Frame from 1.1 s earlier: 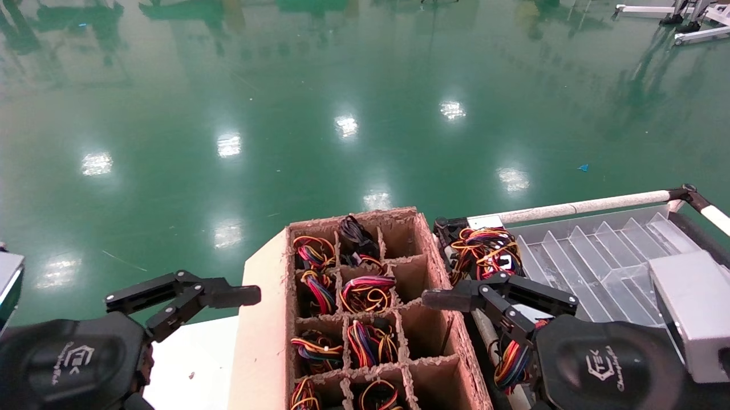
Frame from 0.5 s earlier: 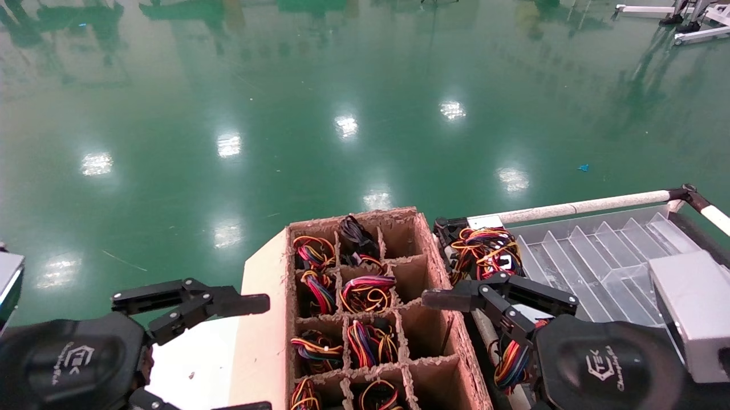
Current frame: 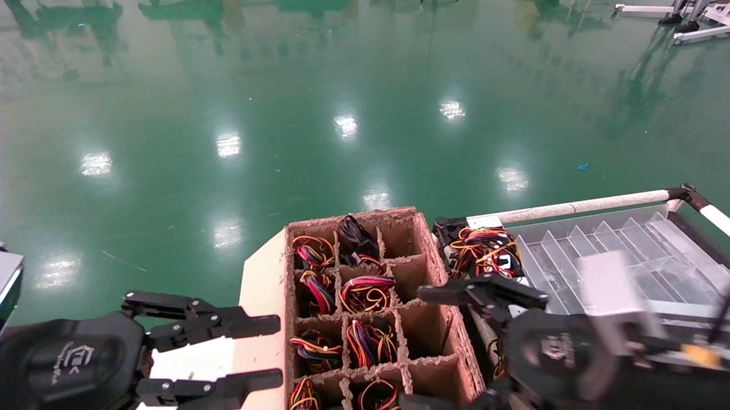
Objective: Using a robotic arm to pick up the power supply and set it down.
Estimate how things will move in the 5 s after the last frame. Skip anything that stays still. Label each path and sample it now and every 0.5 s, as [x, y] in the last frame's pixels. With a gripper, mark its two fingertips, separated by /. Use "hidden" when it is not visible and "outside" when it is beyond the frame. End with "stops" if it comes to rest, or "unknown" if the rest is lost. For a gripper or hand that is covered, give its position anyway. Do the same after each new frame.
gray power supply with colored cables: [373, 346] [373, 346] [373, 346] [373, 343] [372, 340] [376, 318] [398, 225] [458, 180] [542, 167] [574, 170] [529, 196]
robot's left gripper: [277, 378]/[276, 319] [281, 354]/[281, 338] [281, 349]/[281, 343] [281, 350]/[281, 342] [280, 362]/[280, 331] [271, 395]/[271, 308] outside/[262, 295] outside/[259, 293] stops
robot's right gripper: [407, 409]/[415, 325] [370, 395]/[384, 334] [355, 377]/[368, 329] [355, 361]/[364, 332] [361, 349]/[364, 339] [368, 302]/[369, 299] [393, 158]/[394, 156] [480, 40]/[482, 37] [572, 57]/[575, 54] [583, 112]/[585, 110] [534, 148]/[536, 146]

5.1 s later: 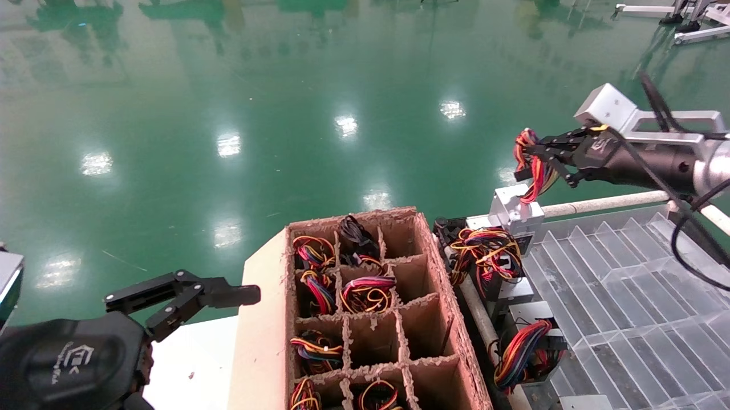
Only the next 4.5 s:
gray power supply with colored cables: [520, 202] [528, 209] [540, 213] [542, 216] [537, 225] [533, 232] [529, 233] [521, 232] stops
robot's right gripper: [529, 152]/[530, 150] [541, 160]/[543, 158] [572, 165]/[574, 163] [575, 160]/[577, 158] [556, 173]/[557, 171] [548, 185]/[550, 183] [545, 188]/[549, 182] [543, 183]/[557, 164] [522, 178]/[548, 147] [490, 196]/[517, 158]

